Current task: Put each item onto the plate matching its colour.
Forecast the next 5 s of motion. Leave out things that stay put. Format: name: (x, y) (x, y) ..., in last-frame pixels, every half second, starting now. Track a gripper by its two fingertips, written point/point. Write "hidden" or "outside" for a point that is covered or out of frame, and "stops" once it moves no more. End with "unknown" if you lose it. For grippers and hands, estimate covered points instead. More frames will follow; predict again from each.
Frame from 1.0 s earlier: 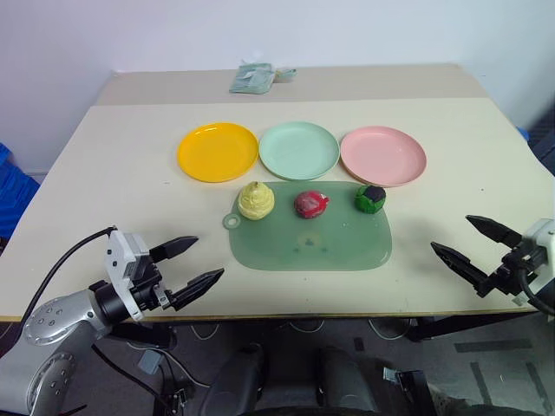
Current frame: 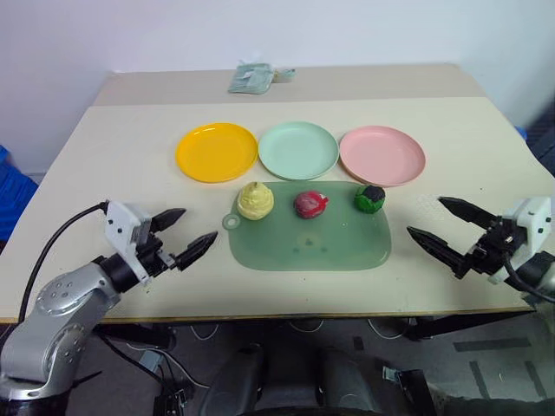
yellow pear: (256, 200) (256, 200) (256, 200) (256, 199) (236, 173) (221, 158) (210, 146) (205, 147) stops
left gripper: (186, 209)/(218, 231) (211, 198)/(242, 215) (228, 194)/(258, 207) (245, 190)/(275, 199) (223, 166)/(253, 172) (209, 151)/(237, 154) (196, 137)/(225, 138) (190, 127)/(231, 127) (219, 179)/(248, 205) (210, 223)/(224, 264) (197, 245)/(211, 290)
right gripper: (437, 198)/(407, 227) (403, 190)/(380, 225) (389, 189)/(368, 227) (374, 188)/(357, 229) (371, 177)/(352, 217) (363, 170)/(343, 210) (356, 165)/(335, 205) (354, 167)/(332, 205) (348, 167)/(324, 202) (327, 176)/(305, 205) (313, 184)/(293, 212)

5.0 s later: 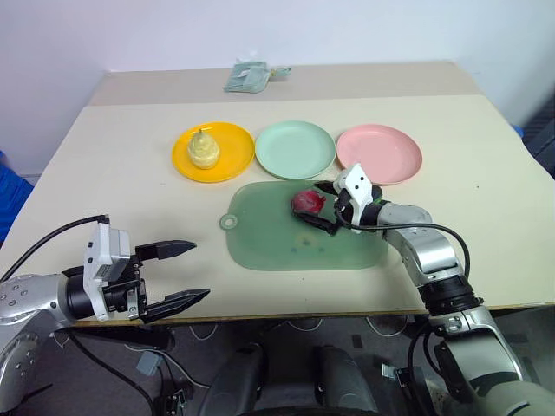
yellow pear: (203, 150) (203, 150) (199, 151) (185, 153) (189, 153) (193, 152) stops
red pomegranate: (308, 204) (307, 200) (356, 115) (366, 152) (371, 156) (378, 159) (377, 157) stops
green and black toy vegetable: (368, 198) (366, 198) (363, 197) (352, 193) (355, 194) (358, 195) (346, 178) (315, 155) (291, 160) (286, 165) (287, 165)
left gripper: (197, 245)/(211, 290) (198, 243)/(212, 288) (207, 231)/(225, 274) (210, 227)/(230, 269) (222, 227)/(241, 271) (229, 226)/(246, 269) (227, 229)/(246, 272) (223, 226)/(245, 267) (212, 216)/(240, 252) (197, 194)/(231, 220) (186, 192)/(221, 213)
right gripper: (313, 184)/(293, 212) (313, 190)/(294, 209) (358, 106)/(338, 120) (371, 135)/(352, 147) (384, 127)/(356, 142) (363, 175)/(341, 193) (348, 166)/(327, 187) (318, 142)/(300, 162) (307, 136)/(285, 152) (359, 133)/(327, 152) (430, 168)/(393, 190)

